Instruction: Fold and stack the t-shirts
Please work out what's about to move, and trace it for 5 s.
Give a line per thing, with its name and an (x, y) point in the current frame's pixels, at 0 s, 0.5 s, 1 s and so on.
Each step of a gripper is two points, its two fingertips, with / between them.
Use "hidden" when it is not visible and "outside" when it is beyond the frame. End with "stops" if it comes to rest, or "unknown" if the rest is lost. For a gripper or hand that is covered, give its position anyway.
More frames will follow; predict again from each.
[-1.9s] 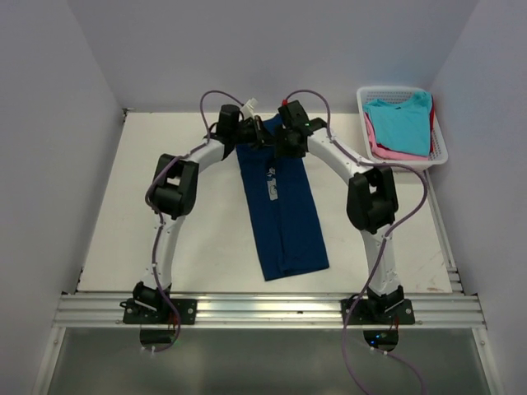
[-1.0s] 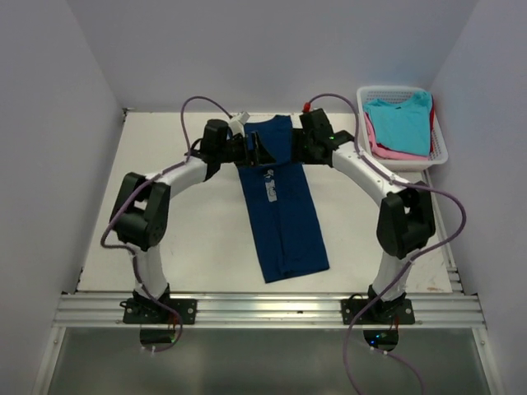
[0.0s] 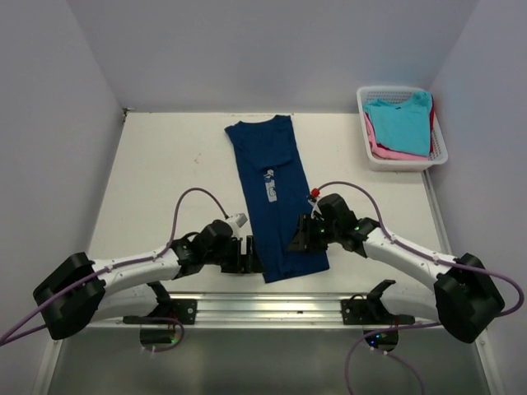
navy blue t-shirt: (278, 197) (278, 197) (278, 197) (274, 199) (267, 203) (264, 206) stops
robot's left gripper: (246, 269)/(264, 269) (258, 264)/(273, 263) (270, 266)/(274, 266) (263, 266)/(263, 266) (245, 260)/(245, 260) (237, 267)/(237, 267) (227, 277)/(238, 276) (226, 276)/(237, 275) (223, 277)/(233, 276) (219, 276)/(230, 274) (218, 278)/(227, 276)
robot's right gripper: (288, 248)/(297, 249) (296, 250)/(296, 250) (299, 257)/(299, 257) (294, 260)/(294, 260) (268, 268)/(268, 268) (269, 264)/(273, 263) (252, 264)/(260, 263) (243, 277)/(243, 277) (265, 283)/(265, 283) (246, 276)/(246, 276) (252, 282)/(252, 282)

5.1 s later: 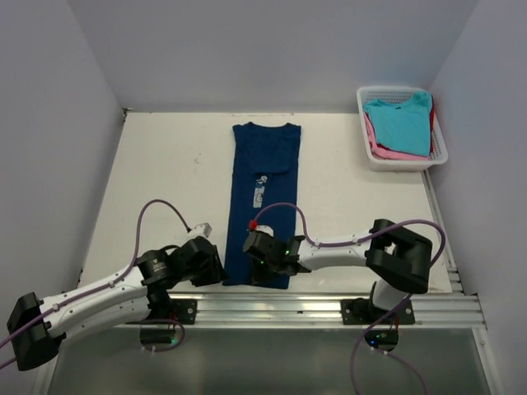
navy blue t-shirt: (263, 206) (264, 206) (264, 206) (267, 205) (267, 205) (267, 205) (267, 201) (267, 193) (267, 184) (267, 179) (267, 175)
robot's left gripper: (217, 278)/(227, 277) (220, 273)/(233, 271) (224, 277)/(235, 276) (234, 284)/(243, 281) (239, 284)/(247, 282) (243, 284)/(243, 284) (237, 266)/(238, 266) (235, 250)/(235, 251) (233, 223)/(233, 223) (235, 203)/(235, 203) (218, 167)/(241, 164)
robot's right gripper: (251, 282)/(251, 282) (259, 288)/(261, 288) (276, 282)/(291, 282) (286, 275)/(303, 276) (296, 275)/(311, 278) (294, 274)/(294, 274) (302, 272)/(302, 272) (304, 250)/(304, 250) (300, 221)/(300, 221) (293, 199)/(293, 199) (285, 161)/(307, 165)

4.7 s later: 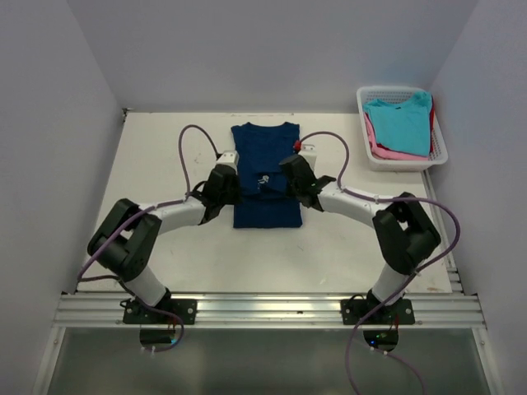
navy blue t-shirt: (267, 176) (267, 175) (267, 174) (267, 174) (267, 174) (266, 177) (266, 186) (263, 195) (262, 191) (263, 175) (261, 168)
robot's left gripper: (238, 191)/(238, 191) (207, 156)/(233, 152) (213, 203)/(237, 201) (228, 219)/(247, 218) (237, 217)/(250, 214) (243, 222)/(247, 221) (240, 234)/(240, 234) (232, 216)/(232, 216) (232, 191)/(232, 191) (231, 161)/(231, 161) (203, 139)/(218, 131)
robot's right gripper: (294, 188)/(294, 188) (292, 164)/(318, 168) (296, 193)/(319, 196) (292, 214)/(310, 218) (290, 214)/(301, 220) (291, 220)/(291, 220) (294, 225)/(294, 225) (294, 222)/(295, 222) (289, 186)/(289, 186) (279, 150)/(279, 150) (275, 140)/(298, 144)

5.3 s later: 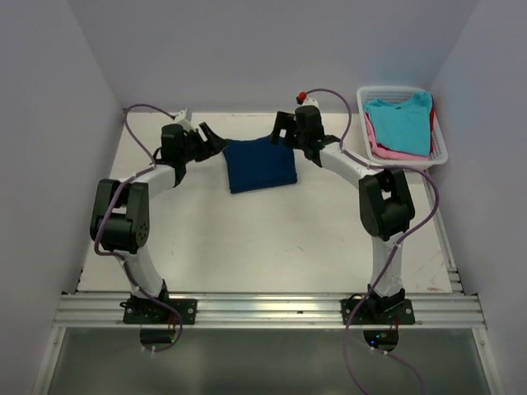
navy blue t-shirt: (260, 164) (261, 164) (264, 165) (267, 164) (267, 165) (219, 169) (159, 160) (134, 139) (142, 137) (146, 133) (145, 133)
robot's left gripper: (213, 148)/(227, 143) (218, 177)/(230, 171) (221, 179)/(234, 173) (250, 159)/(263, 154) (263, 163)/(264, 163) (207, 169)/(208, 168) (148, 168)/(148, 166) (127, 140)/(127, 139) (134, 140)/(134, 139) (130, 146)/(120, 126) (145, 114)/(145, 114)
robot's right gripper: (272, 137)/(295, 139) (265, 149)/(265, 149) (275, 165)/(275, 165) (275, 165)/(275, 165) (276, 167)/(276, 167) (280, 167)/(289, 168) (289, 182)/(297, 183) (295, 185)/(301, 186) (303, 191)/(307, 191) (295, 202)/(300, 202) (295, 206)/(295, 206)

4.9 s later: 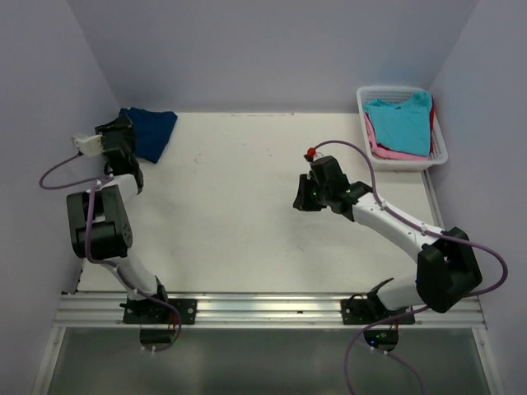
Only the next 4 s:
navy blue t-shirt: (147, 132) (142, 134) (141, 134) (137, 135) stops
robot's left gripper: (124, 126)/(123, 115) (179, 130)/(179, 130) (180, 135)/(180, 135) (169, 131)/(169, 131) (167, 131)/(167, 130) (163, 99)/(165, 97) (140, 159)/(140, 159) (145, 160)/(152, 140) (201, 161)/(219, 161)
robot's right gripper: (294, 205)/(297, 205) (296, 206)/(296, 206) (296, 205)/(296, 205) (298, 207)/(298, 207) (299, 209)/(299, 209) (299, 210)/(299, 210) (302, 214)/(302, 214) (292, 213)/(312, 211) (307, 202)/(333, 197)

